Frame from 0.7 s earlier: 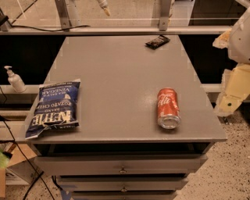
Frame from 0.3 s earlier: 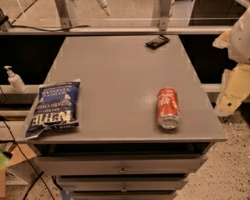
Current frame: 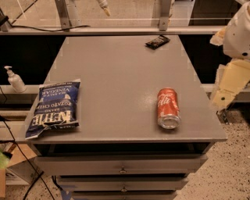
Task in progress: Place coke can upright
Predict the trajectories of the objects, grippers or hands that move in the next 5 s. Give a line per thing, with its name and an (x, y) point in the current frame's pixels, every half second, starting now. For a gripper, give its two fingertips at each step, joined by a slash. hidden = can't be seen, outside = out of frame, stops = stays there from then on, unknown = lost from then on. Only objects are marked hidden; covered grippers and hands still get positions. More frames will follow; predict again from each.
red coke can: (169, 108) (169, 108) (169, 108) (169, 108) (169, 108) (169, 108) (169, 108) (169, 108) (171, 106) (170, 103) (168, 94)
robot gripper: (215, 107)/(214, 97) (194, 104)/(194, 95) (186, 103)/(187, 94) (181, 102)/(185, 94) (171, 100)/(179, 93) (163, 99)/(178, 93) (156, 103)/(179, 97) (150, 108)/(180, 102) (154, 104)/(179, 99) (157, 97)/(176, 92) (155, 87)/(171, 82)

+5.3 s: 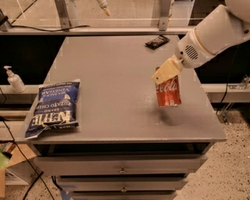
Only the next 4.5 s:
red coke can: (168, 87) (170, 80) (170, 81) (165, 74) (159, 67) (155, 62) (155, 60) (155, 58) (156, 58) (157, 59)
robot gripper: (155, 80)/(169, 75) (157, 74)/(166, 64) (157, 76)/(165, 64) (153, 70)/(161, 56) (149, 64)/(157, 48) (146, 59)/(154, 42) (146, 58)/(154, 41) (146, 57)/(155, 40) (147, 57)/(156, 41) (148, 57)/(157, 41)

